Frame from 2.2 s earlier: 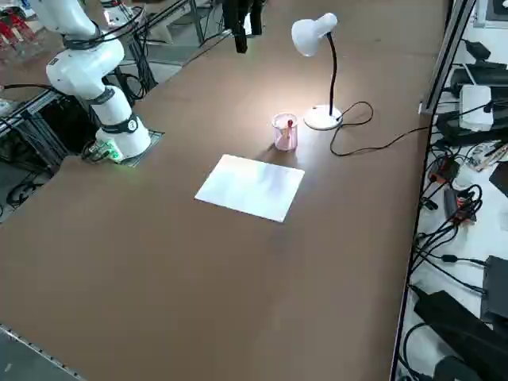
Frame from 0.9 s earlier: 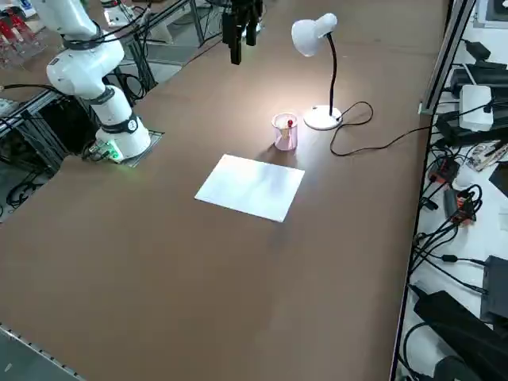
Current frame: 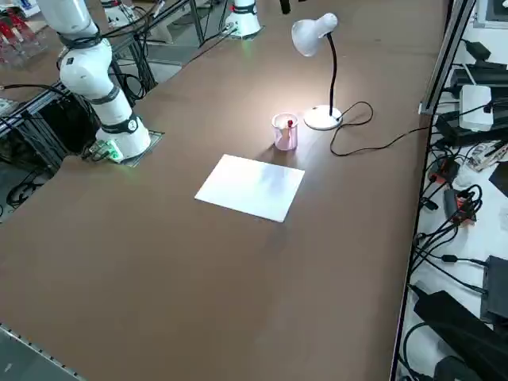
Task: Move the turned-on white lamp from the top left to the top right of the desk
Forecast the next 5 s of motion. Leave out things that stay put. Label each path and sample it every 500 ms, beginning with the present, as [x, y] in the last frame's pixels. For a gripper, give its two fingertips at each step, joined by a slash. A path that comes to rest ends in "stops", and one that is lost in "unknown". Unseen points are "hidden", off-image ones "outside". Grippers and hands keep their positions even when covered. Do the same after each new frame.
white gooseneck desk lamp: [320, 69] [320, 69] [320, 69] [320, 69] [320, 69] [321, 69] [323, 69] [333, 67] [341, 74] [319, 113] [297, 152]
gripper: [287, 12]/[304, 0] [303, 18]/[320, 8] [308, 20]/[324, 10] [314, 28]/[329, 19] [321, 32]/[335, 23] [326, 32]/[339, 24] [329, 32]/[340, 25] [338, 27]/[354, 18] [343, 20]/[371, 7] [309, 78]/[338, 67] [278, 136]/[303, 126]

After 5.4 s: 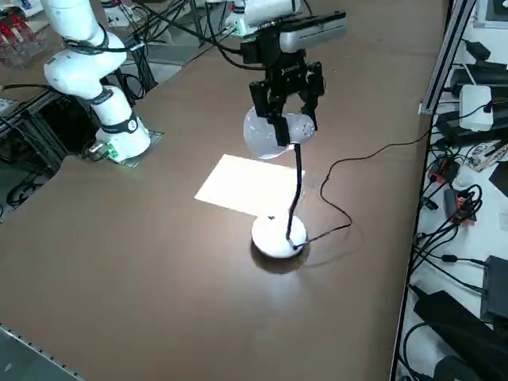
white gooseneck desk lamp: [281, 181] [293, 196] [294, 199] [291, 200] [287, 200] [285, 200] stops
gripper: [285, 145]/[312, 133] [292, 163]/[322, 149] [288, 163]/[317, 151] [285, 166]/[314, 153] [282, 166]/[311, 154] [277, 164]/[306, 153] [268, 164]/[306, 149] [269, 141]/[312, 125] [247, 89]/[296, 73] [224, 78]/[257, 58] [220, 54]/[239, 35]

